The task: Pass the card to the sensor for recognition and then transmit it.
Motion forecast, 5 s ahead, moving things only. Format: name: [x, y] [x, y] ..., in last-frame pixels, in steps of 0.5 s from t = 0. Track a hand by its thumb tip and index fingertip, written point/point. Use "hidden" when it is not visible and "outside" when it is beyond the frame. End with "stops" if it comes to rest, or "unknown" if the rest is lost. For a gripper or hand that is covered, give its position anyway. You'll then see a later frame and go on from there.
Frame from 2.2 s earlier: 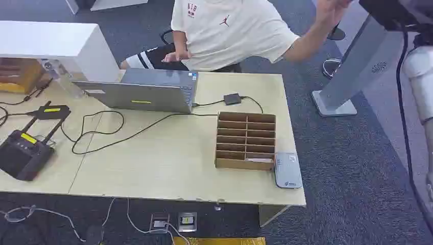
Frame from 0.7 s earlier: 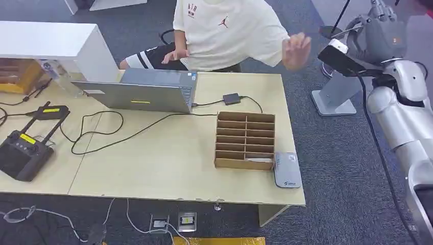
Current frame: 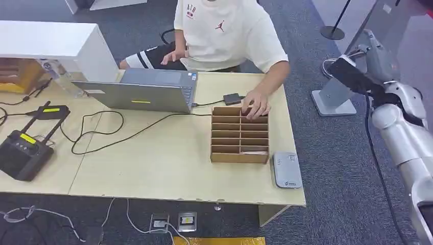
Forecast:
printed card: [354, 55] [366, 95] [344, 117] [321, 138] [308, 149] [301, 155] [296, 159] [292, 161] [290, 162] [292, 153] [319, 84]
robot hand: [361, 55] [371, 95] [348, 117] [325, 139] [312, 149] [306, 154] [300, 158] [296, 161] [293, 162] [296, 152] [326, 83]
human hand on the left: [189, 55]/[173, 59] [187, 55]/[170, 60] [184, 62]/[170, 66] [181, 68]/[170, 72] stops
human hand on the right: [244, 104]/[243, 112] [239, 77]/[236, 83] [239, 78]/[236, 85] [238, 78]/[237, 88] [237, 78]/[237, 86] [237, 76]/[236, 84] [236, 72]/[236, 81] [236, 72]/[236, 81] [237, 76]/[236, 84] [239, 80]/[237, 88] [269, 63]/[276, 73]

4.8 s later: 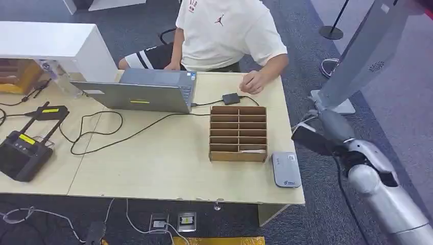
printed card: [304, 122] [342, 26] [298, 49] [247, 74] [228, 85] stops
robot hand: [311, 120] [349, 26] [302, 49] [285, 57] [280, 79] [284, 118] [282, 144] [273, 156] [265, 161] [259, 163] [255, 163]
human hand on the right: [242, 83]/[241, 89] [310, 35]/[327, 49] [296, 47]/[307, 52] [249, 73]/[255, 77] [239, 87]/[242, 92] [247, 89]/[245, 96] [234, 81]/[234, 89] [230, 88]/[232, 97] [229, 91]/[234, 99] stops

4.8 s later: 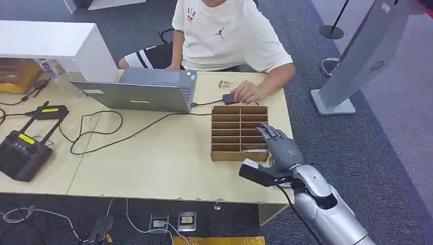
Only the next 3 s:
printed card: [254, 152] [254, 152] [256, 152] [257, 152] [259, 147] [310, 51] [306, 16]
robot hand: [256, 163] [254, 163] [258, 154] [260, 150] [263, 145] [319, 47] [312, 16]
human hand on the right: [231, 91]/[235, 100] [232, 91]/[236, 101] [233, 91]/[237, 101] [233, 91]/[237, 101] [246, 89]/[249, 99] [276, 76]/[281, 94] [300, 20]/[311, 20]

